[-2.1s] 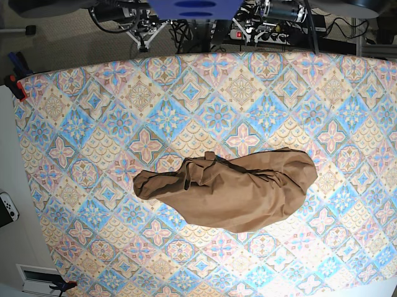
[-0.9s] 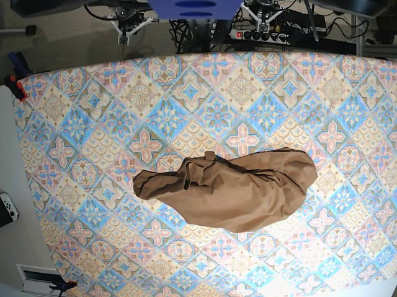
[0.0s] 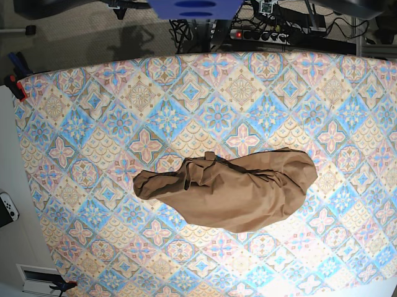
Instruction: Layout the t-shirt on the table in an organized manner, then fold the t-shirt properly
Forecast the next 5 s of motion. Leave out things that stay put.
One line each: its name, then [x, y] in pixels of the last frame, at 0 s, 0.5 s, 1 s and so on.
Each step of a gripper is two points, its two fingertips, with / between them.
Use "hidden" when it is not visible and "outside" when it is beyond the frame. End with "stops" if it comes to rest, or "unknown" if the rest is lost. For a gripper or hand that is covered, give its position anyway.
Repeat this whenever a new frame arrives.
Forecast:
robot's left gripper: [259, 20]/[258, 20] [259, 40]/[259, 40] [261, 45]/[260, 45] [256, 62]/[255, 62] [259, 104]/[258, 104] [254, 119]/[253, 119] [249, 117]/[248, 117] [248, 116]/[248, 116] [250, 116]/[249, 115] [293, 139]/[293, 139] [313, 137]/[313, 137]
robot's right gripper: [122, 15]/[122, 15] [118, 17]/[118, 17] [93, 28]/[93, 28] [86, 48]/[86, 48] [87, 80]/[87, 80] [109, 100]/[109, 100] [114, 87]/[114, 87] [122, 97]/[121, 97] [122, 97]/[121, 97] [143, 120]/[133, 121] [175, 169]/[161, 172]

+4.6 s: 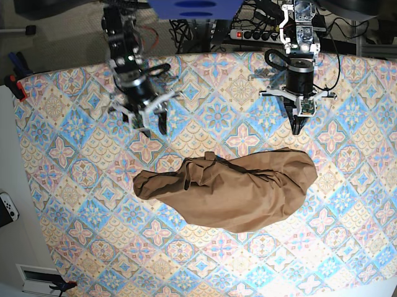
brown t-shirt: [234, 189] [234, 189] [234, 189] [234, 189] [234, 189] [234, 189] [229, 189] [224, 186] [222, 181] stops
robot's left gripper: [299, 138]/[299, 138] [315, 137]/[314, 137] [314, 137]/[313, 137] [315, 137]/[314, 137] [315, 137]/[314, 137] [313, 136]/[312, 136] [311, 136]/[311, 136] [311, 138]/[311, 138] [285, 142]/[285, 142] [279, 154]/[260, 149] [278, 169]/[261, 164]
robot's right gripper: [159, 127]/[146, 129] [178, 162]/[158, 167] [177, 159]/[158, 163] [194, 160]/[174, 165] [189, 170]/[170, 175] [181, 165]/[176, 166] [168, 185]/[167, 185] [151, 153]/[150, 154] [126, 139]/[126, 139] [125, 156]/[124, 156] [124, 154]/[124, 154]

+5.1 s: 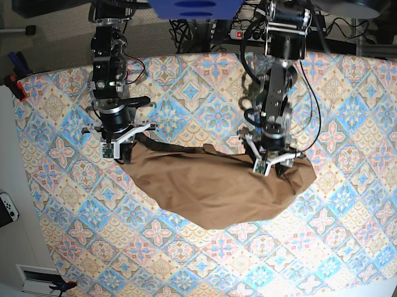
brown t-shirt: [221, 182] [221, 185] [222, 181] [225, 179] [227, 180] [229, 181] [230, 181] [230, 181] [226, 185] [217, 201] [213, 228]
robot's left gripper: [277, 174]/[260, 168] [267, 194]/[266, 194] [299, 225]/[298, 224] [291, 230]/[285, 228] [300, 230]/[279, 223] [303, 171]/[284, 163] [296, 177]/[279, 167] [278, 171]/[277, 170] [309, 205]/[307, 204] [327, 246]/[325, 245] [339, 274]/[338, 274]
robot's right gripper: [124, 153]/[124, 153] [124, 155]/[123, 155] [125, 155]/[124, 155] [125, 155]/[124, 155] [125, 161]/[124, 161] [125, 162]/[124, 162] [124, 162]/[124, 162] [124, 163]/[124, 163] [122, 168]/[121, 168] [113, 215]/[112, 215] [97, 263]/[96, 263]

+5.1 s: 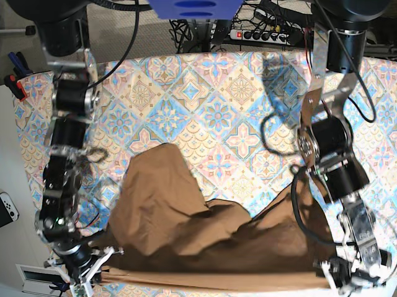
brown t-shirt: [212, 234] [210, 227] [209, 221] [208, 208] [209, 185] [208, 188] [210, 191] [213, 192] stops
robot's left gripper: [341, 283]/[340, 283] outside [358, 268]/[357, 268] [376, 225]/[374, 224] [355, 202]/[353, 202] [330, 211]/[329, 211] [307, 232]/[305, 231] [318, 231]/[294, 227] [323, 204]/[300, 193] [331, 183]/[307, 172] [346, 165]/[321, 157]
robot's right gripper: [92, 267]/[91, 267] [90, 290]/[90, 290] [68, 261]/[68, 261] [72, 225]/[72, 225] [78, 209]/[77, 209] [102, 256]/[101, 256] [136, 263]/[135, 263] [153, 259]/[122, 264] [133, 237]/[101, 239] [113, 178]/[80, 178] [131, 159]/[101, 160]

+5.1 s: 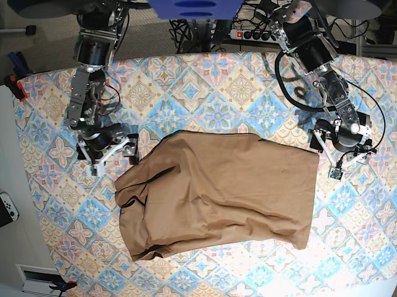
robot's right gripper: [131, 156]/[103, 155] [136, 170]/[110, 166] [140, 175]/[129, 175] [140, 159]/[140, 159] [120, 172]/[107, 170] [127, 159]/[115, 157] [150, 158]/[137, 158] [163, 154]/[152, 156] [152, 150]/[127, 158] [151, 155]/[137, 158] [127, 157]/[126, 157]

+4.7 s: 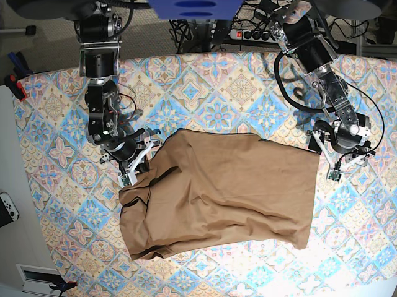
brown t-shirt: [215, 193] [217, 195] [218, 197] [219, 198] [219, 198] [219, 198] [219, 198] [219, 198] [218, 198] [190, 183] [184, 178]
robot's left gripper: [347, 165]/[322, 157] [347, 166]/[322, 158] [347, 165]/[321, 157] [347, 165]/[321, 157] [342, 168]/[317, 159] [342, 167]/[317, 159] [342, 167]/[317, 159] [342, 167]/[317, 158] [342, 167]/[317, 158] [342, 167]/[317, 158] [329, 159]/[303, 147]
robot's right gripper: [144, 156]/[143, 156] [119, 171]/[119, 171] [167, 181]/[166, 181] [189, 156]/[181, 168] [196, 177]/[182, 190] [173, 155]/[156, 163] [173, 150]/[157, 159] [168, 145]/[166, 146] [159, 164]/[158, 164] [95, 151]/[94, 151] [103, 144]/[102, 144]

